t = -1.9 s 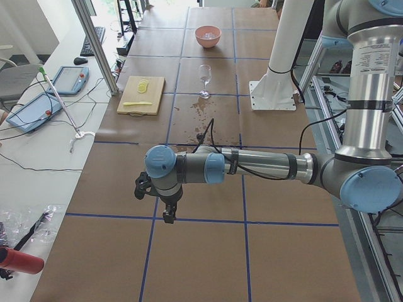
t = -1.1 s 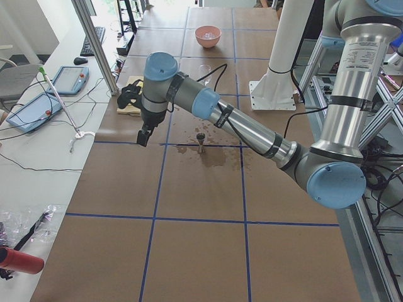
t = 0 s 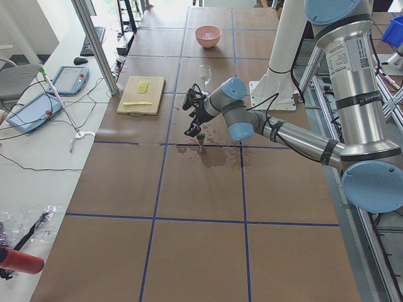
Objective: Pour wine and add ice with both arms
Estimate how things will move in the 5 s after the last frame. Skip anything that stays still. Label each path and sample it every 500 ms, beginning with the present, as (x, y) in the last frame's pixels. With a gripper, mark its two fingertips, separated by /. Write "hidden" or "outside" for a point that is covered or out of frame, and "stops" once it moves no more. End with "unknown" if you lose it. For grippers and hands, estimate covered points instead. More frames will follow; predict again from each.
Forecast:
steel jigger: (201, 143) (201, 143) (201, 143) (201, 143) (201, 143) (201, 143) (201, 143) (201, 142) (201, 142) (201, 142) (199, 133)
robot's left gripper: (186, 134)/(190, 118) (194, 138)/(196, 122) (201, 139)/(202, 124) (202, 146)/(202, 132) (200, 150)/(201, 137) (197, 150)/(197, 138) (195, 150)/(195, 139) (196, 150)/(196, 141) (197, 149)/(197, 142) (197, 147)/(197, 144) (197, 144)/(197, 140)

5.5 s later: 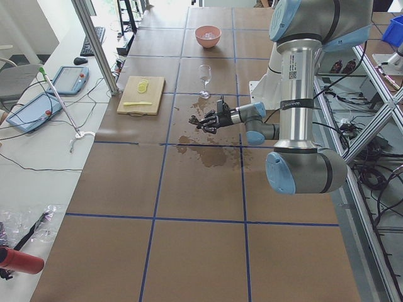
steel jigger: (196, 123) (197, 111) (197, 107) (196, 103) (196, 94) (196, 84) (197, 76) (198, 72) (199, 67) stops
robot's left gripper: (197, 128)/(197, 125) (197, 115)/(198, 112) (197, 114)/(198, 110) (197, 108)/(197, 105) (197, 96)/(197, 92) (196, 88)/(197, 85) (196, 79)/(197, 75) (196, 73)/(198, 70) (196, 68)/(198, 66) stops

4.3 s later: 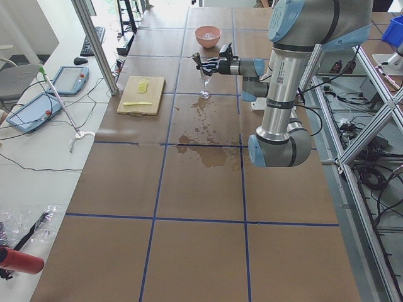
robot's left gripper: (197, 68)/(198, 66) (196, 69)/(197, 68) (195, 70)/(197, 69) (197, 70)/(198, 70) (199, 68)/(201, 69) (200, 69)/(201, 70) (200, 68)/(201, 69) (201, 67)/(202, 69) (203, 66)/(203, 68) stops

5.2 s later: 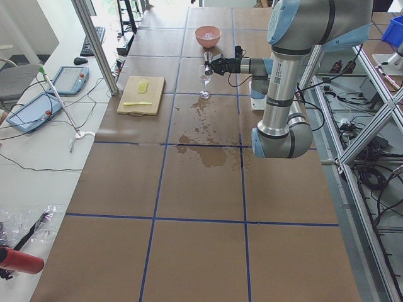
steel jigger: (208, 64) (205, 64) (203, 67) (202, 78) (201, 88) (201, 98) (202, 106) (202, 114) (204, 113) (207, 110) (209, 108)
robot's left gripper: (205, 64)/(205, 67) (202, 66)/(203, 67) (200, 66)/(200, 66) (198, 72)/(199, 72) (197, 82)/(198, 81) (197, 103)/(198, 103) (197, 116)/(198, 116) (198, 116)/(199, 116) (198, 116)/(199, 115) (202, 115)/(203, 113) (208, 110)/(209, 107)
robot's right gripper: (192, 6)/(194, 4) (191, 8)/(193, 6) (191, 13)/(193, 10) (191, 15)/(194, 12) stops

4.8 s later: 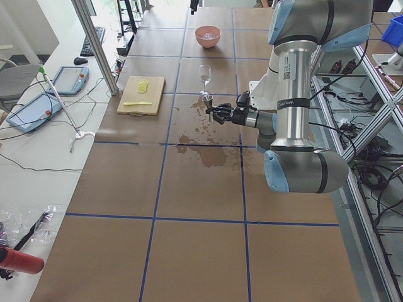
steel jigger: (209, 109) (210, 108) (209, 108) (205, 112) (201, 115) (199, 116) (197, 120) (194, 126) (191, 127) (189, 128) (188, 128)
robot's left gripper: (206, 111)/(208, 108) (208, 109)/(209, 106) (208, 109)/(209, 106) (206, 112)/(207, 110) (197, 117)/(199, 116) (195, 119)/(196, 117) (196, 120)/(197, 117) (192, 129)/(193, 126) (188, 133)/(189, 130) stops
robot's right gripper: (192, 17)/(195, 14) (192, 17)/(195, 14) (192, 17)/(195, 14) (192, 16)/(195, 13) (192, 16)/(194, 13) (191, 16)/(193, 13) (190, 15)/(193, 13) (190, 16)/(193, 13) (193, 21)/(196, 17) (199, 32)/(202, 27) (204, 38)/(207, 32)

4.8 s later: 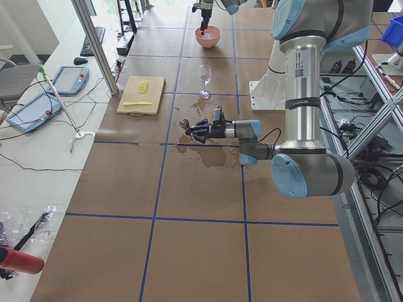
steel jigger: (188, 128) (188, 128) (188, 128) (188, 128) (188, 128) (188, 128) (187, 132) (187, 136) (187, 139) (189, 140) (192, 141)
robot's left gripper: (186, 133)/(186, 130) (186, 132)/(186, 129) (186, 132)/(187, 129) (186, 131)/(187, 128) (186, 129)/(187, 126) (186, 131)/(187, 127) (186, 139)/(186, 136) (186, 141)/(186, 137) (186, 144)/(187, 140) (188, 143)/(189, 140) (191, 145)/(191, 141)

